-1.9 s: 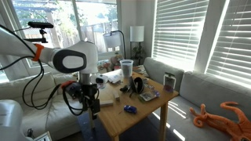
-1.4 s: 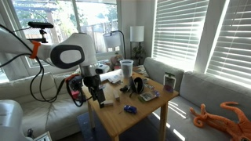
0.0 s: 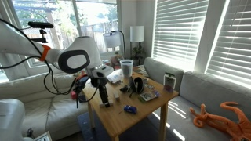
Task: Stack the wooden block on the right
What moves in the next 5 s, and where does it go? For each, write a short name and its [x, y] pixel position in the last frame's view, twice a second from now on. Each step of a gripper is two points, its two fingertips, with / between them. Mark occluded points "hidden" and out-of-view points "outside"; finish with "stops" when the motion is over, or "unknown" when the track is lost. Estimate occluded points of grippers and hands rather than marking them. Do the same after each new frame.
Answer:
long light wooden block: [106, 103] [106, 104] [108, 98] [113, 83] [111, 86] [112, 87] [114, 89] [114, 89] stops
gripper: [108, 106]/[107, 97] [108, 107]/[108, 103] [109, 99]/[108, 96] [116, 82]/[116, 79] [112, 88]/[111, 85] [115, 88]/[112, 86] [117, 92]/[114, 90] stops

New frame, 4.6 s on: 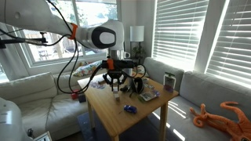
gripper: [118, 91]/[113, 91] [118, 90]/[114, 91] [119, 90]/[115, 91] [120, 90]/[116, 91] [118, 92]/[114, 93] [117, 93]/[112, 94] [117, 91]/[113, 92] [117, 92]/[113, 93] [118, 92]/[114, 93] [120, 91]/[112, 93] [121, 89]/[108, 92]

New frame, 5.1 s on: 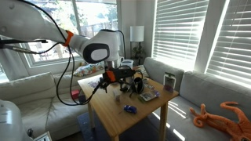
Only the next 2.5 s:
gripper: [121, 89]/[107, 92] [120, 89]/[107, 92] [120, 92]/[109, 94] [122, 94]/[111, 95] [120, 96]/[114, 97] [120, 95]/[115, 96]

